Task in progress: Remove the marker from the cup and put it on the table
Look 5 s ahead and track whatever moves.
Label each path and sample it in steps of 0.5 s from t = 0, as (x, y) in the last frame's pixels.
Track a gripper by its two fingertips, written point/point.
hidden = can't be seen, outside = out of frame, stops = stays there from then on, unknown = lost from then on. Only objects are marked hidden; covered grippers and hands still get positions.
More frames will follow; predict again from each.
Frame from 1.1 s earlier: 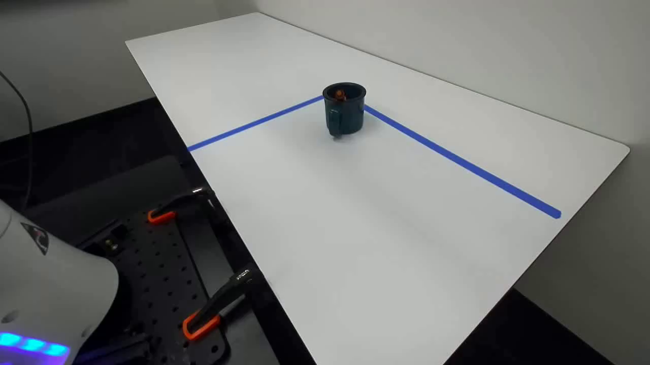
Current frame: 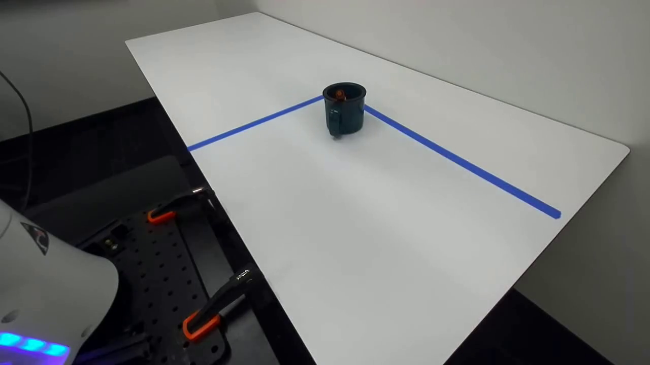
orange-capped marker: (346, 107) (346, 107) (346, 107) (346, 107) (346, 107) (346, 107) (346, 107) (346, 107) (346, 105) (346, 104) (350, 89)
gripper: outside (330, 17)/(289, 20) (341, 59)/(302, 56) (350, 75)/(313, 71) (360, 82)/(325, 78) (358, 88)/(332, 84) (357, 92)/(337, 89) (352, 96)/(338, 94) (349, 103)/(336, 100) (346, 104)/(339, 102) (341, 80)/(334, 79)

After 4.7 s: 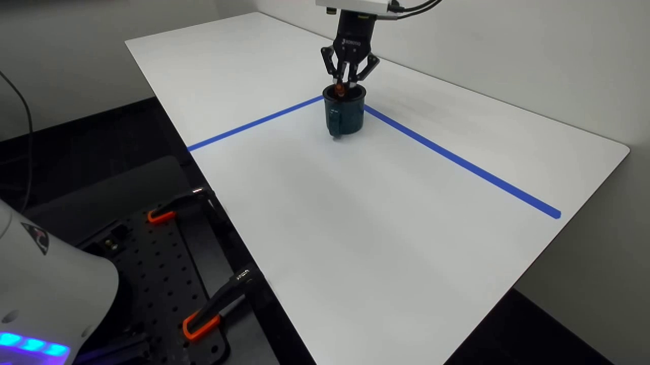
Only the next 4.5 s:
orange-capped marker: (346, 103) (352, 76) (363, 56) (377, 98) (366, 119) (367, 129) (370, 141) (374, 145) stops
gripper: (345, 98)/(338, 97) (339, 62)/(331, 60) (364, 57)/(356, 55) (379, 101)/(371, 98) (366, 125)/(359, 121) (367, 135)/(360, 131) (370, 147)/(364, 143) (373, 151)/(366, 147) (383, 151)/(361, 136) (394, 130)/(362, 110)

